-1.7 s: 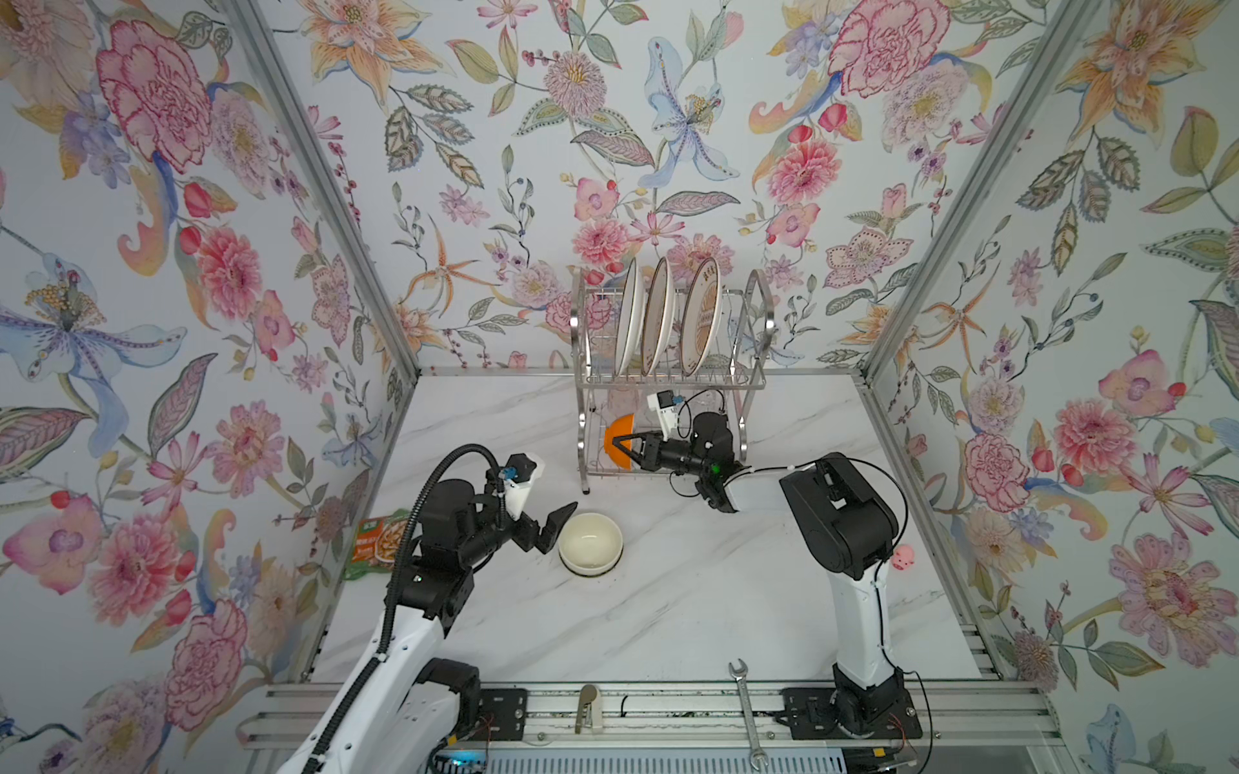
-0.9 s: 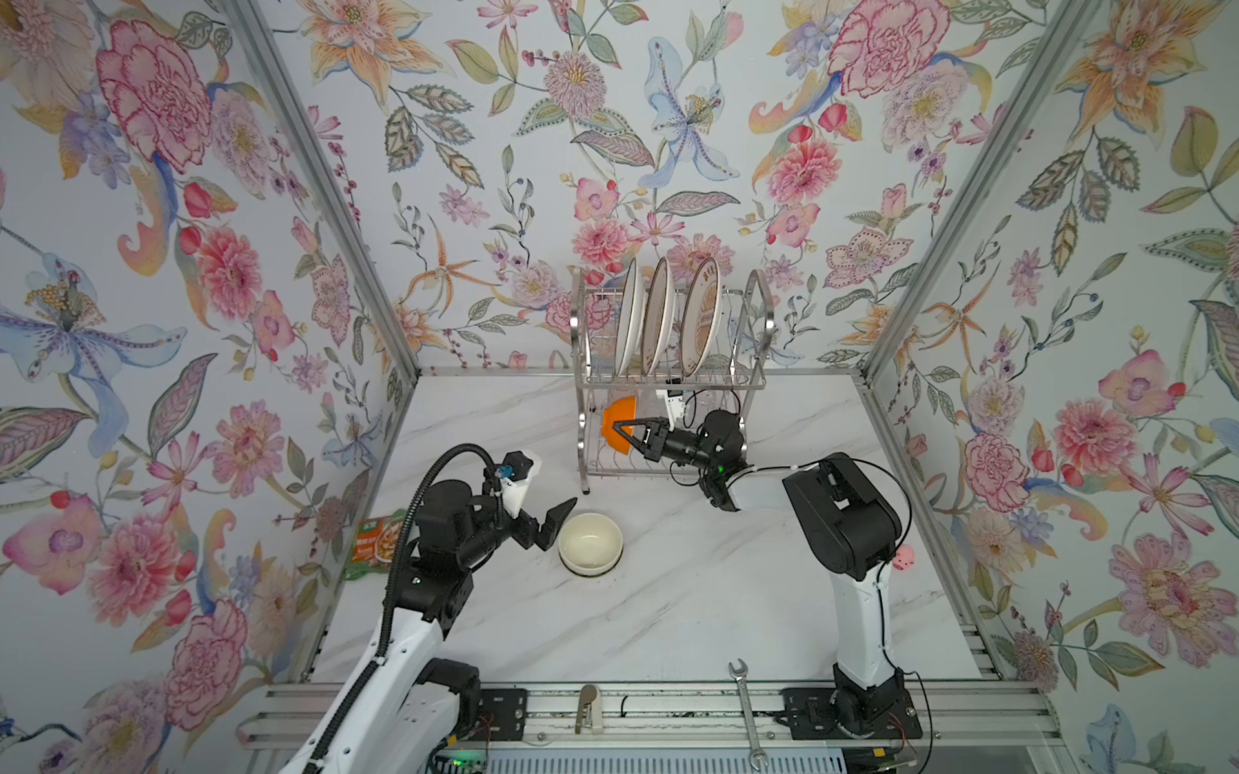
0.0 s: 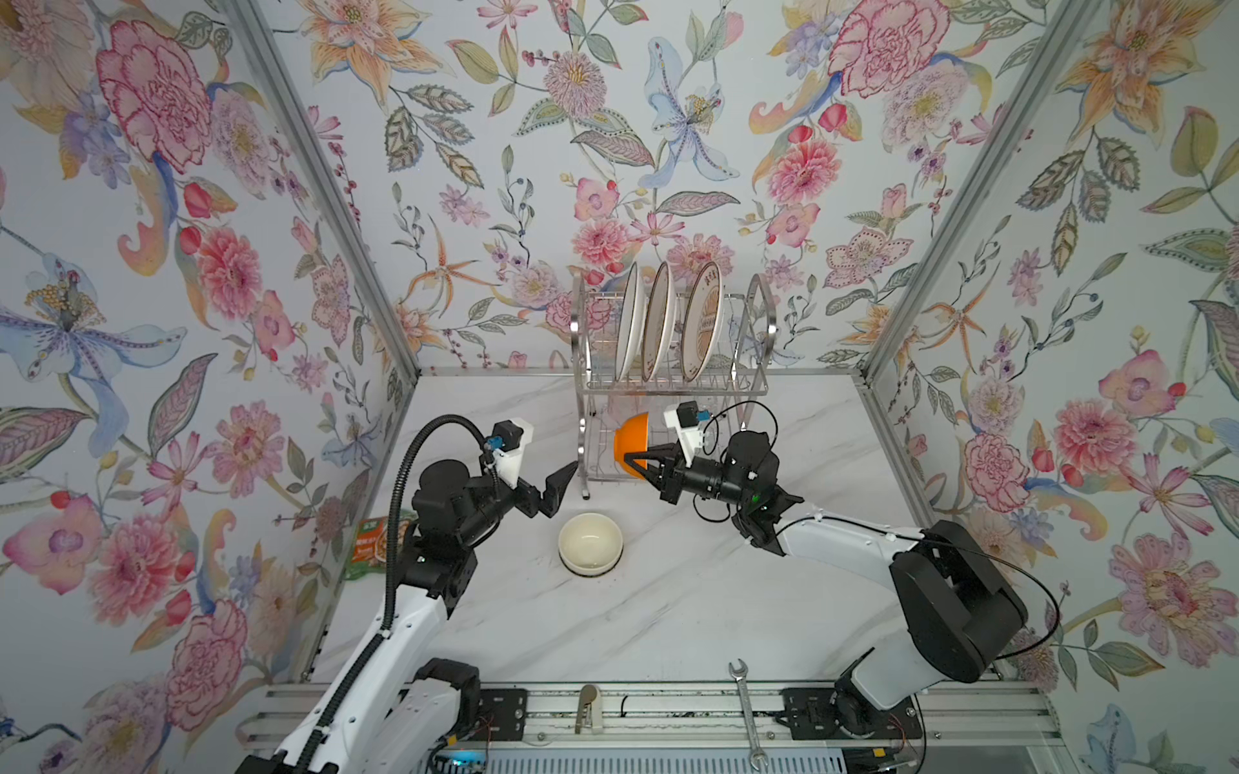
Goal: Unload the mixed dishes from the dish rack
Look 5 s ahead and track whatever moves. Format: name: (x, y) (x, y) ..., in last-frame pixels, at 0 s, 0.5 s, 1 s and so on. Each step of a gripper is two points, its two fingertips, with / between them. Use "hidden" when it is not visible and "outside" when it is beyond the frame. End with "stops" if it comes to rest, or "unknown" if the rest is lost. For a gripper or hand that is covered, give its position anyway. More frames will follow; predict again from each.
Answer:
orange bowl with white interior: (633, 445) (629, 480) (613, 515) (589, 538) (587, 540) hidden hidden hidden hidden (591, 536) (591, 536)
robot's left gripper: (532, 434)/(577, 464) (512, 429)/(561, 448) (490, 433)/(538, 441) (479, 443)/(528, 445) (474, 445)/(523, 447) (476, 448)/(525, 452) (477, 449)/(526, 452) (479, 448)/(528, 453) (481, 448)/(529, 453) (473, 393)/(527, 411) (530, 361)/(583, 393)
robot's right gripper: (625, 457)/(626, 455) (628, 501)/(629, 498) (603, 529)/(604, 525) (588, 562)/(589, 558) (585, 564)/(586, 559) (586, 566)/(586, 561) (578, 571)/(580, 553) (580, 573)/(582, 563) (572, 567)/(578, 545) (589, 530)/(607, 500) (661, 484)/(714, 461)

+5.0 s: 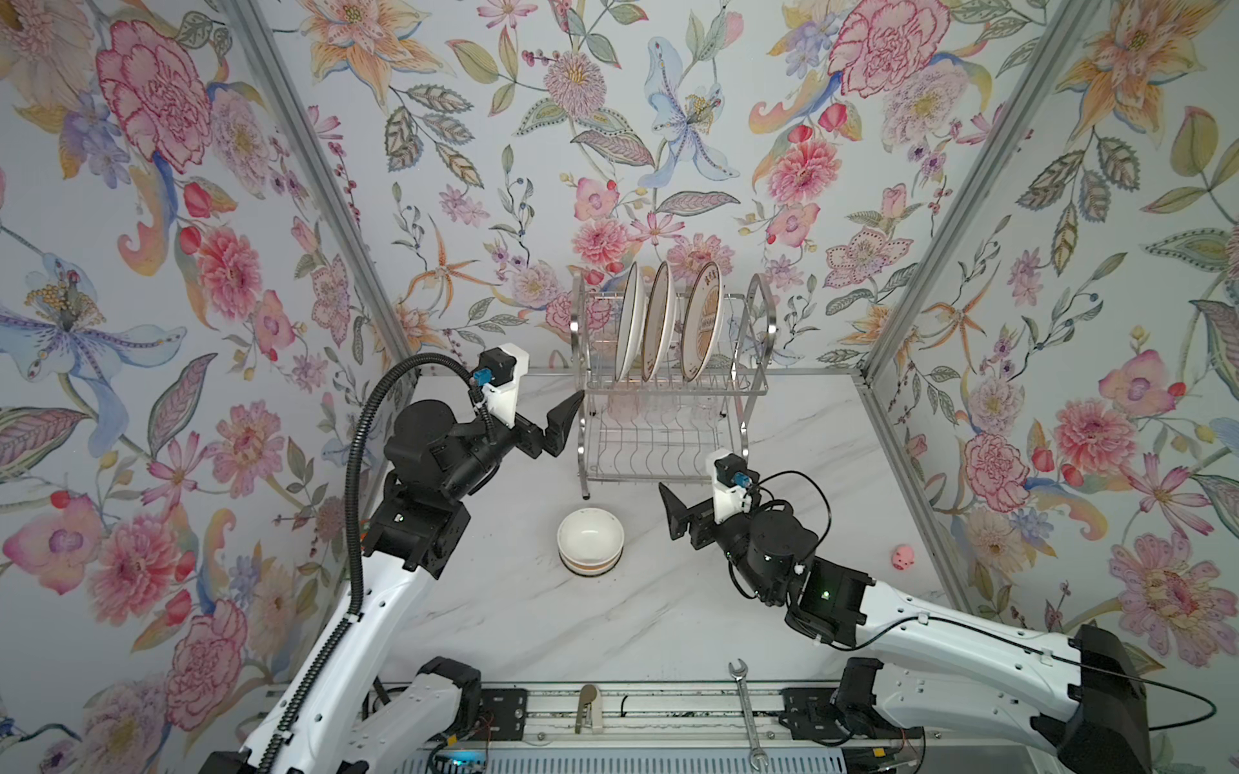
white plate with dark rim: (631, 321) (631, 321) (631, 321) (631, 321) (630, 320) (627, 318) (627, 314) (627, 307) (614, 293) (594, 311) (583, 398)
robot's left gripper: (530, 361)/(583, 393) (593, 345)/(634, 371) (613, 337)/(642, 352) (626, 331)/(647, 341) (627, 338)/(642, 345) (630, 338)/(639, 342) (631, 335)/(635, 337) (631, 334)/(635, 336) (627, 304)/(632, 306) (591, 349)/(596, 352) (570, 447)/(575, 452)
robot's right gripper: (661, 484)/(714, 461) (701, 482)/(755, 462) (699, 486)/(752, 462) (706, 482)/(758, 459) (705, 481)/(758, 459) (704, 481)/(756, 458) (705, 480)/(757, 457) (705, 479)/(757, 456) (702, 480)/(752, 456) (699, 480)/(748, 456) (731, 476)/(777, 466)

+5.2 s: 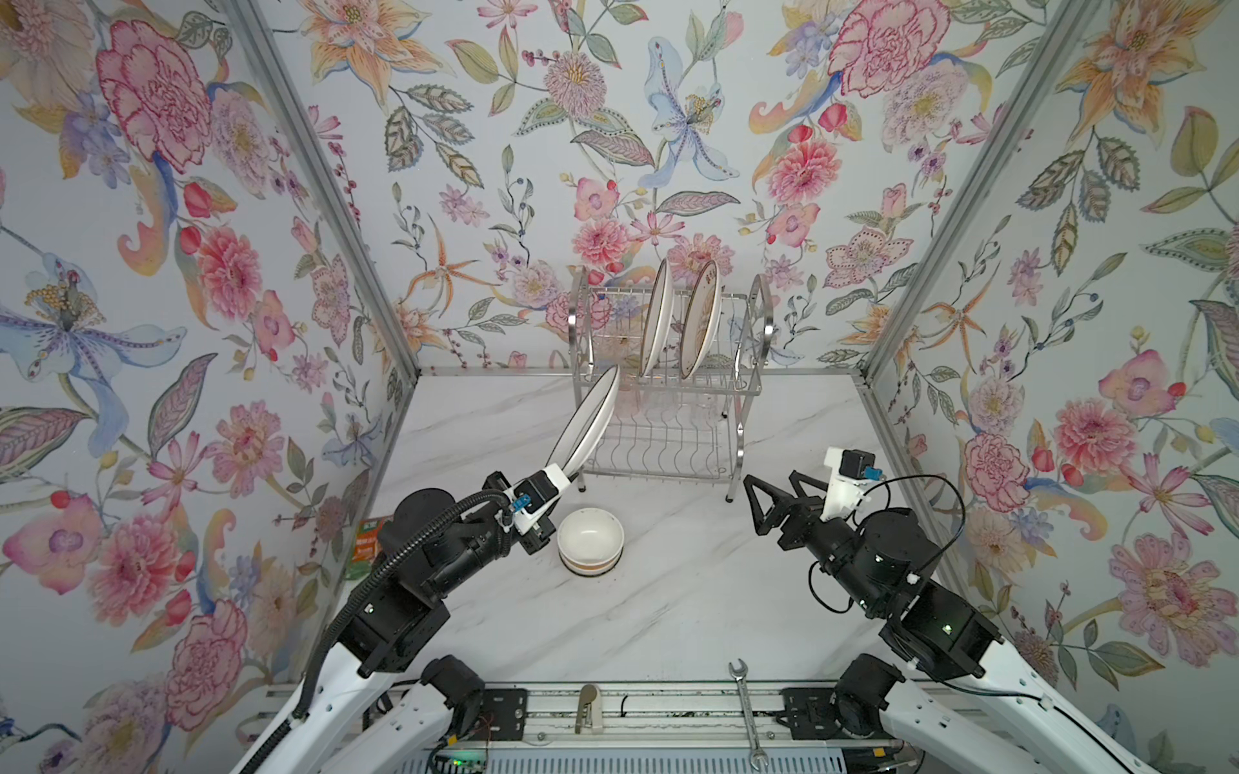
white plate with dark rim: (583, 428) (625, 468) (660, 501) (671, 497) (678, 498) (679, 501) (695, 496) (722, 508) (715, 545) (702, 551) (697, 548)
robot's left gripper: (574, 469)/(578, 474) (613, 511)/(615, 517) (649, 533)/(650, 538) (663, 529)/(663, 534) (664, 529)/(664, 533) (664, 532)/(663, 536) (667, 506)/(664, 546) (622, 484)/(647, 536) (574, 456)/(619, 503) (590, 470)/(629, 516) (585, 453)/(627, 494)
robot's right gripper: (745, 478)/(788, 475) (730, 465)/(766, 473) (719, 464)/(749, 477) (713, 483)/(735, 497) (715, 502)/(725, 510) (714, 509)/(719, 513) (731, 501)/(733, 502) (766, 516)/(768, 518) (747, 546)/(749, 547) (738, 553)/(740, 554) (728, 551)/(735, 556)

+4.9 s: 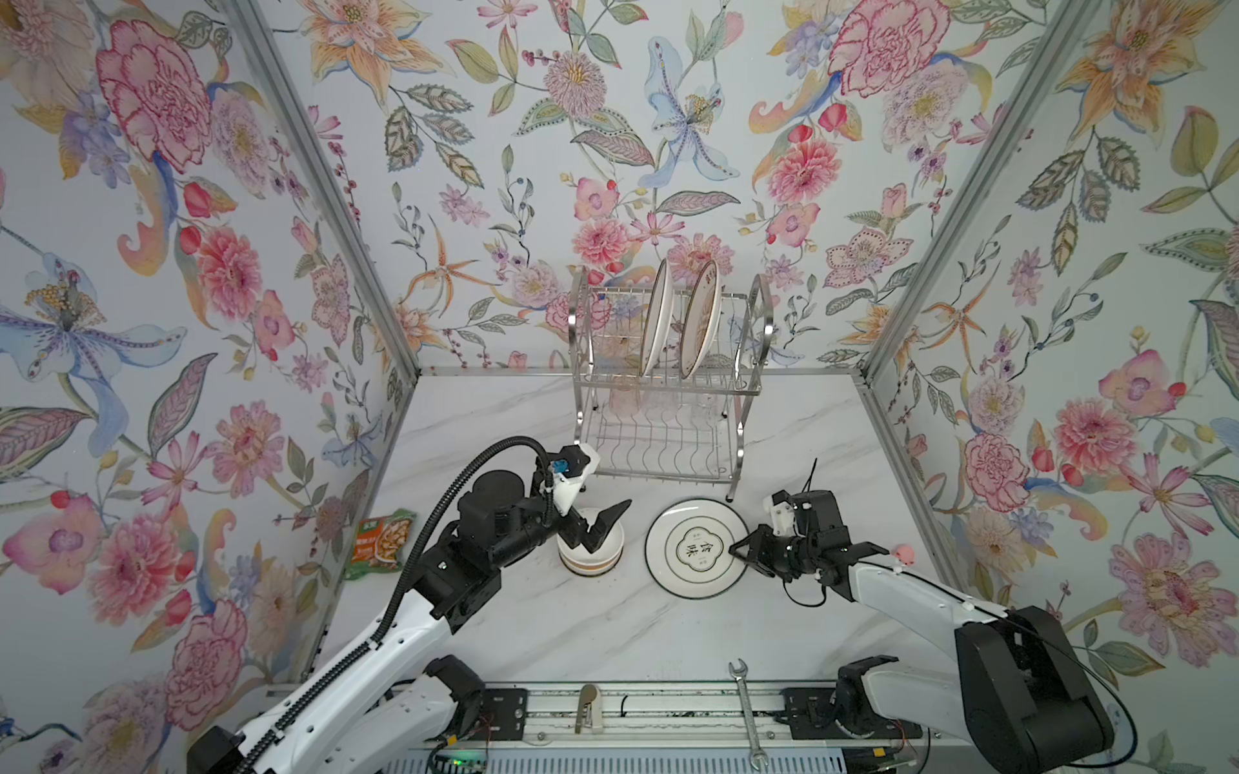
plate with orange sunburst pattern: (658, 319) (658, 319) (658, 319) (658, 319) (658, 319) (661, 319) (662, 319) (661, 318) (659, 316) (657, 309) (649, 284)
robot's left gripper: (587, 458)/(629, 501) (581, 425)/(628, 464) (599, 367)/(650, 403) (628, 326)/(676, 356) (642, 334)/(678, 353) (649, 331)/(673, 343) (656, 331)/(672, 338) (660, 337)/(668, 340) (660, 331)/(664, 333) (660, 330)/(664, 331) (654, 297)/(658, 299)
robot's right gripper: (730, 550)/(734, 553) (725, 550)/(741, 561) (731, 544)/(759, 561) (740, 514)/(781, 523) (734, 504)/(777, 495) (730, 497)/(774, 484) (729, 495)/(773, 479) (725, 492)/(767, 475) (724, 489)/(766, 470) stops

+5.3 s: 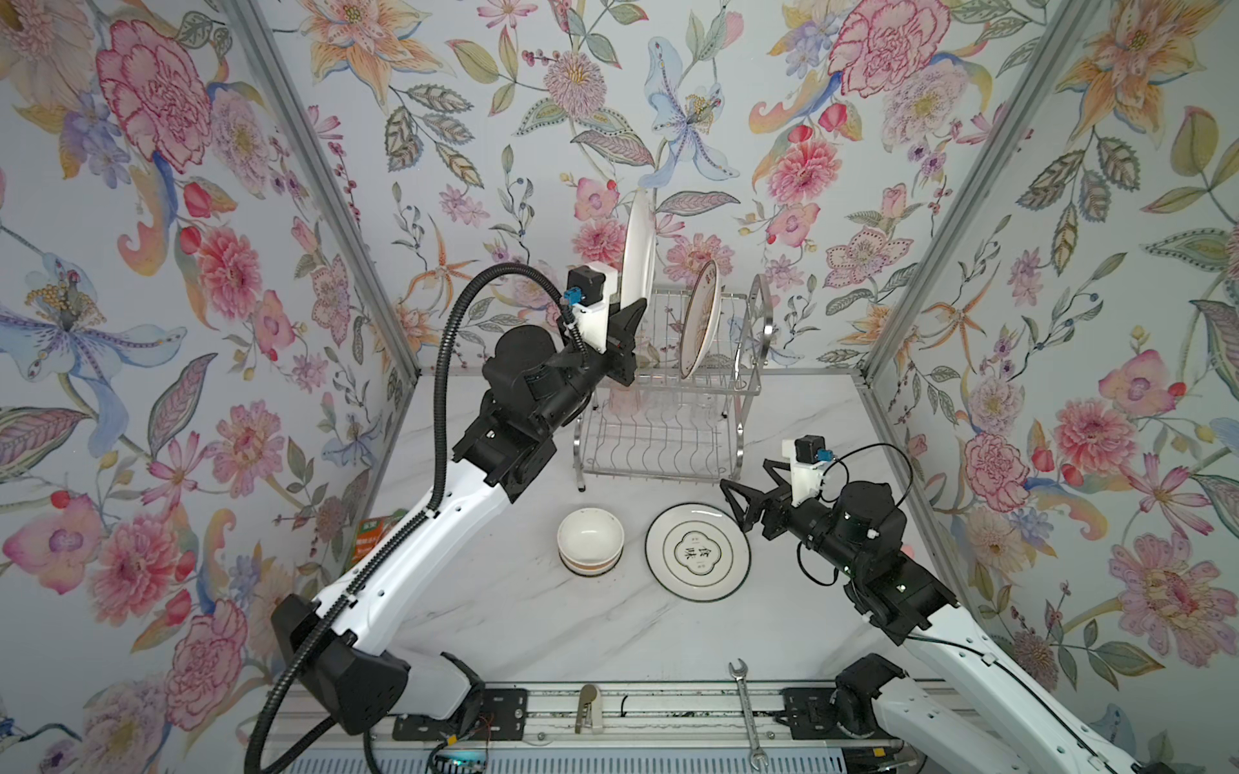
plate with orange sunburst pattern: (637, 257) (600, 337) (569, 422) (583, 468) (608, 482) (634, 496) (642, 500) (660, 498) (692, 511) (711, 536) (708, 539)
robot's left gripper: (638, 298)/(643, 301) (594, 382)/(598, 386) (563, 465)/(567, 470) (579, 506)/(581, 510) (615, 526)/(616, 530) (627, 532)/(627, 536) (631, 533)/(631, 537) (636, 518)/(631, 548) (616, 487)/(630, 540) (581, 448)/(623, 501) (591, 452)/(633, 502)
robot's right gripper: (722, 482)/(763, 464) (728, 469)/(766, 463) (725, 471)/(758, 476) (716, 469)/(746, 480) (703, 468)/(730, 481) (683, 476)/(704, 486) (680, 489)/(691, 494) (686, 491)/(688, 492) (742, 495)/(744, 496) (752, 534)/(754, 535) (748, 536)/(750, 537)

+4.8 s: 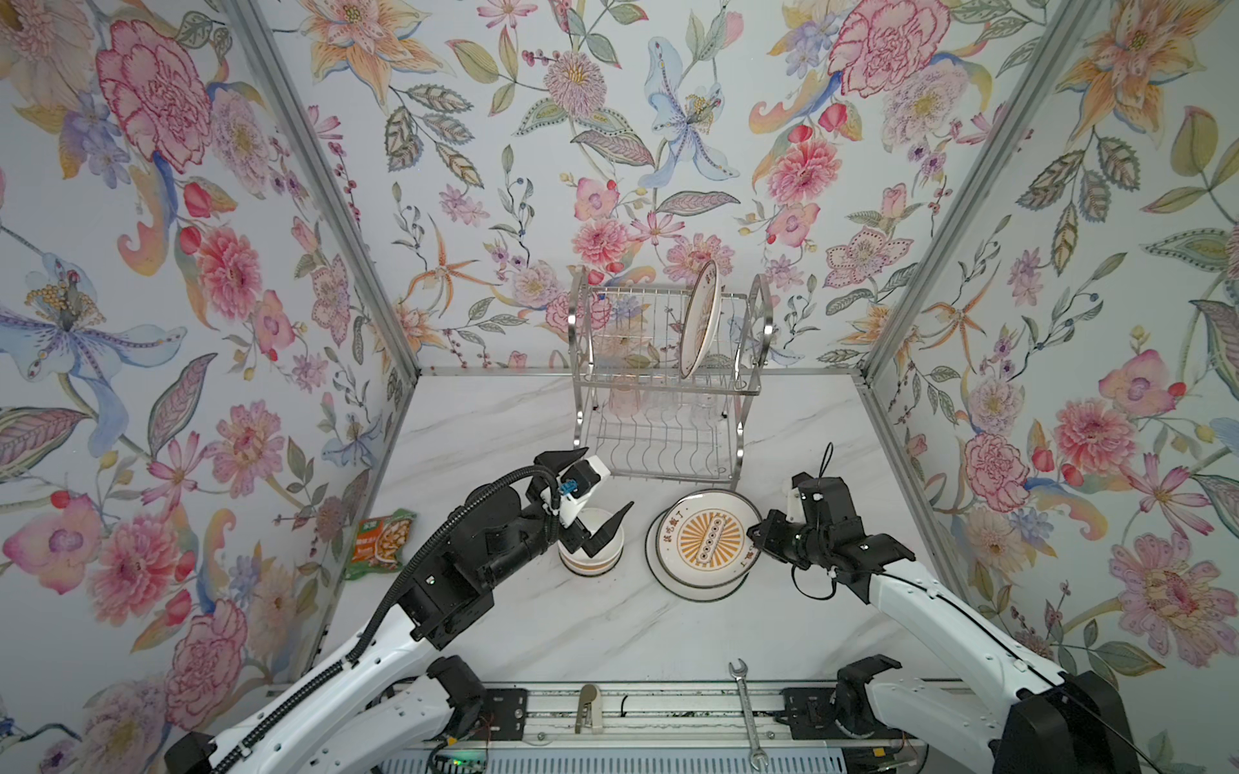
robot's left gripper: (588, 451)/(630, 502) (591, 452)/(632, 499) (596, 453)/(635, 501) (598, 450)/(638, 497) (597, 434)/(640, 478) (601, 403)/(648, 445) (631, 348)/(679, 386) (678, 338)/(715, 366) (697, 334)/(723, 350) (700, 337)/(717, 346) (703, 334)/(715, 340)
robot's right gripper: (749, 532)/(751, 533) (747, 536)/(749, 538) (749, 543)/(755, 547) (749, 542)/(762, 551) (738, 541)/(754, 551) (727, 511)/(760, 522) (735, 481)/(778, 473) (749, 468)/(797, 453) (758, 466)/(808, 451) (761, 465)/(812, 451) (767, 465)/(818, 451)

